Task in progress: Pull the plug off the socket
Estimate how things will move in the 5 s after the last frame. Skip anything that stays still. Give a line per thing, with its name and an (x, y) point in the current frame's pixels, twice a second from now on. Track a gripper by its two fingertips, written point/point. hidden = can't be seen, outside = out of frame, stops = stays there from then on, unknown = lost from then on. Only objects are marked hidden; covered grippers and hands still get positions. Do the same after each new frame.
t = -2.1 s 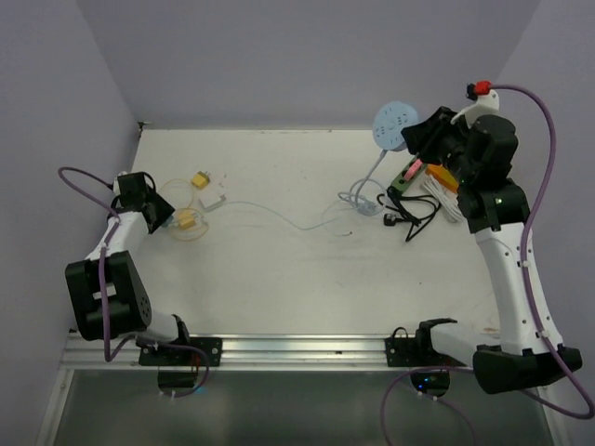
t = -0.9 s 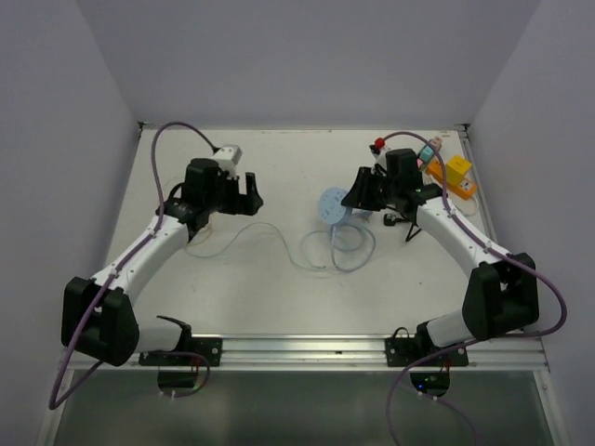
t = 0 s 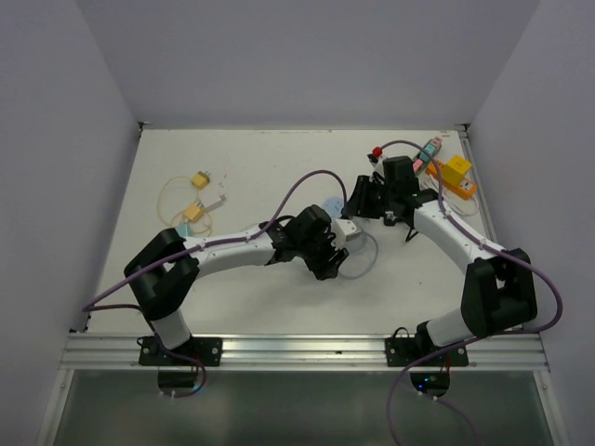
round light-blue socket: (336, 213) (336, 215) (342, 219) (345, 217) (345, 207) (332, 204) (337, 209) (339, 209) (338, 209) (333, 207) (311, 176)
thin pale teal cable: (258, 242) (258, 242) (282, 229) (261, 213) (208, 227) (206, 234) stops
robot's left gripper: (328, 261)/(337, 275) (328, 273)/(328, 273) (305, 223)/(305, 223) (251, 202)/(251, 202) (217, 191)/(217, 191) (189, 216)/(191, 215) (172, 219)/(201, 207) (174, 220)/(205, 211) stops
robot's right gripper: (344, 211)/(350, 212) (344, 212)/(351, 213) (350, 215)/(358, 216) (351, 211)/(359, 212) (351, 201)/(358, 203) (340, 199)/(346, 201) (340, 203)/(357, 209) (353, 200)/(378, 205) (343, 243)/(368, 245) (343, 243)/(345, 243) (321, 203)/(321, 203)

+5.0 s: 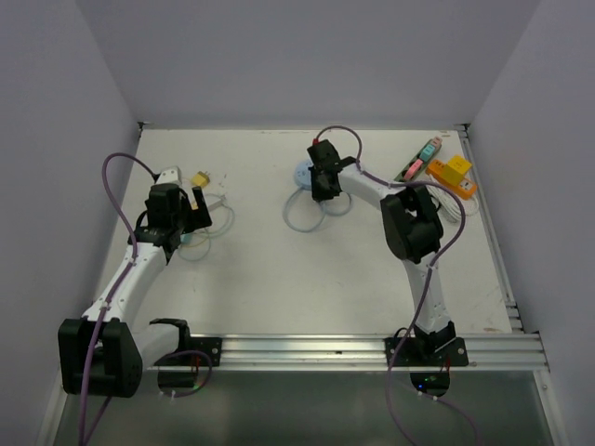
round light-blue socket: (310, 174) (296, 146) stops
green power strip: (416, 167) (416, 167) (416, 167) (416, 167) (413, 169) (393, 188) (356, 226) (351, 234) (348, 235) (333, 240) (306, 247)
pink plug: (415, 168) (415, 168) hidden hidden hidden (392, 188) (354, 225) hidden (349, 247) (337, 251) (314, 255)
teal cube plug: (427, 152) (427, 152) (427, 152) (427, 152) (425, 155) (405, 175) (365, 210) (360, 216) hidden hidden hidden
brownish-pink cube plug: (435, 143) (435, 143) (435, 143) (435, 143) (433, 146) (414, 165) (371, 198) (363, 204) hidden hidden hidden
robot's left gripper: (176, 221)/(206, 214) (174, 221)/(205, 214) (173, 219)/(204, 212) (173, 219)/(204, 211) (174, 218)/(205, 211) (177, 217)/(207, 210) (183, 217)/(213, 211) (189, 218)/(219, 213) (196, 219)/(226, 216) (220, 221)/(249, 220) (230, 223)/(258, 220)
robot's right gripper: (319, 199)/(319, 199) (307, 165)/(327, 166) (335, 143)/(364, 145) (380, 176)/(406, 183) (381, 201)/(391, 203) (356, 230)/(356, 230) (335, 287)/(337, 287) (329, 259)/(352, 255) (344, 242)/(359, 244) (330, 251)/(334, 251) (290, 259)/(314, 254)

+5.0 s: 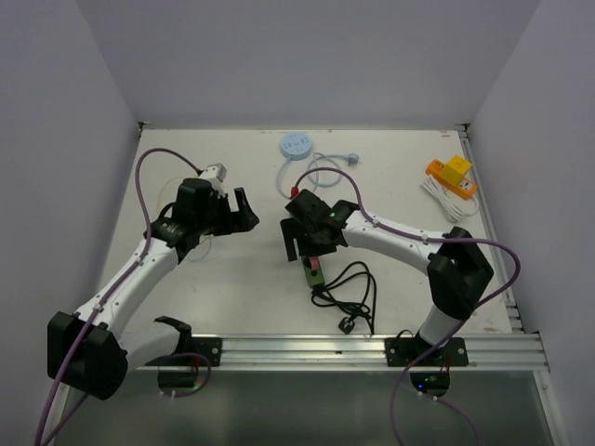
green power strip: (306, 247) (306, 247) (306, 247) (305, 247) (302, 246) (302, 243) (303, 236) (313, 233) (327, 231) (341, 237) (334, 234)
pink plug: (314, 255) (315, 255) (315, 255) (312, 255) (302, 255) (297, 253) (297, 249) (291, 234) (282, 214) (253, 186) (222, 201)
teal cube plug: hidden (304, 227) hidden hidden (306, 226) (305, 222) (304, 216) (310, 214) (319, 212) (329, 220) (320, 219)
brownish-pink cube plug: hidden (301, 214) hidden hidden (308, 211) (308, 207) (308, 201) (314, 198) (323, 197) (328, 206) (318, 204)
robot's left gripper: (230, 223)/(258, 220) (270, 228)/(299, 227) (301, 251)/(326, 256) (313, 254)/(314, 254) (302, 253)/(304, 253) (296, 251)/(298, 251) (297, 246)/(298, 246) (293, 245)/(294, 245) (288, 232)/(289, 232) (251, 184)/(252, 184) (218, 200)/(220, 199)
robot's right gripper: (290, 259)/(314, 254) (330, 228)/(356, 232) (338, 246)/(361, 252) (326, 248)/(346, 253) (311, 242)/(327, 248) (304, 242)/(315, 249) (298, 235)/(307, 241) (299, 234)/(303, 237) (304, 222)/(311, 224) (336, 237)/(344, 239) (327, 234)/(335, 235)

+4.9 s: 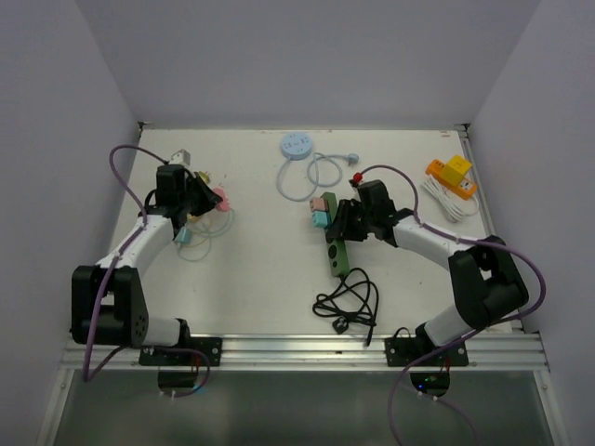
green power strip: (335, 234) (333, 233) (321, 233) (301, 236) (289, 238) (288, 237) (291, 239) (288, 229) (283, 221) (278, 217) (268, 204)
pink plug: (219, 200) (235, 208) (242, 211) (242, 211) (242, 211) hidden hidden hidden hidden hidden (242, 211)
teal cube plug: (320, 219) (318, 217) (304, 220) (283, 224) (273, 227) (275, 223) (278, 224) (275, 216) (270, 209) (267, 204) (253, 192)
brownish-pink cube plug: (318, 204) (315, 203) (300, 205) (279, 209) (268, 209) (269, 206) (273, 207) (270, 198) (265, 191) (261, 187) (249, 175)
robot's left gripper: (219, 199)/(220, 199) (213, 210)/(227, 200) (199, 207)/(222, 193) (231, 213)/(253, 205) (260, 226)/(281, 218) (274, 225)/(279, 222) (276, 227)/(282, 224) (274, 218)/(280, 215) (266, 210)/(273, 207) (266, 208)/(273, 205) (253, 197)/(260, 194)
robot's right gripper: (328, 235)/(336, 236) (326, 233)/(334, 234) (313, 235)/(321, 234) (291, 238)/(299, 236) (282, 240)/(290, 239) (282, 240)/(291, 239) (288, 240)/(296, 240) (288, 231)/(295, 231) (282, 223)/(289, 222) (277, 220)/(285, 221) (263, 207)/(271, 208)

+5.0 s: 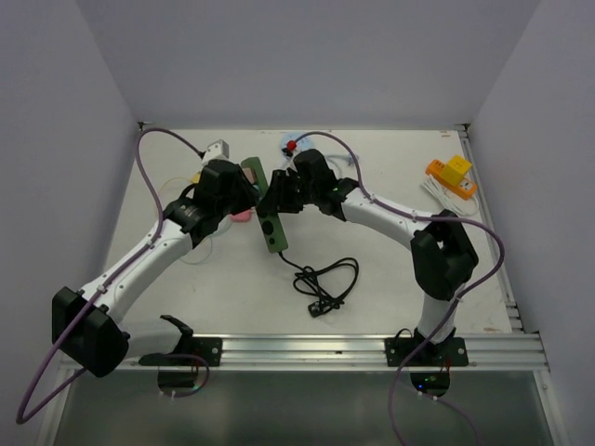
green power strip: (265, 204) (302, 201) (311, 196) (319, 218) (320, 224) (316, 226) (297, 235) (291, 237) (291, 232) (292, 225) (291, 217)
teal cube plug: (252, 193) (261, 180) (241, 196) (227, 212) (220, 220) (216, 224) stops
brownish-pink cube plug: (246, 176) (290, 173) (297, 166) (301, 187) (301, 195) (296, 198) (272, 209) (266, 211) (269, 208) (270, 204) (268, 200)
robot's left gripper: (253, 197)/(261, 194) (263, 179)/(270, 177) (238, 200)/(245, 197) (224, 215)/(230, 211) (209, 215)/(229, 203) (196, 200)/(222, 188) (235, 208)/(260, 198) (261, 215)/(278, 209) (268, 210)/(275, 207) (270, 209)/(277, 206) (263, 202)/(270, 199)
robot's right gripper: (263, 208)/(272, 208) (303, 198)/(312, 201) (304, 197)/(312, 198) (313, 223)/(321, 223) (314, 226)/(322, 226) (312, 230)/(319, 229) (286, 238)/(294, 235) (283, 241)/(290, 238) (285, 237)/(293, 235) (293, 233)/(301, 230) (292, 223)/(300, 220)

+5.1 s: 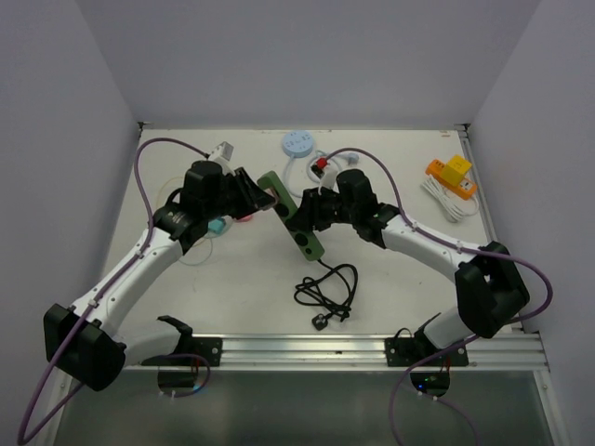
green power strip: (290, 216) (298, 218) (326, 220) (337, 221) (337, 221) (337, 221) (337, 221) (329, 211) (330, 200) stops
brownish-pink cube plug: (267, 199) (274, 198) (245, 176) (245, 183) hidden (229, 229) (238, 243) stops
robot's left gripper: (265, 201)/(271, 198) (275, 204)/(283, 201) (246, 181)/(252, 177) (242, 189)/(249, 186) (217, 217)/(226, 213) (201, 224)/(228, 213) (182, 212)/(214, 202) (182, 230)/(214, 222) stops
robot's right gripper: (292, 223)/(300, 220) (297, 225)/(306, 224) (339, 212)/(339, 212) (339, 208)/(339, 208) (339, 207)/(355, 210) (336, 218)/(362, 223) (321, 233)/(347, 236) (321, 223)/(335, 225) (319, 192)/(346, 194) (311, 268)/(336, 256) (328, 286)/(330, 286)

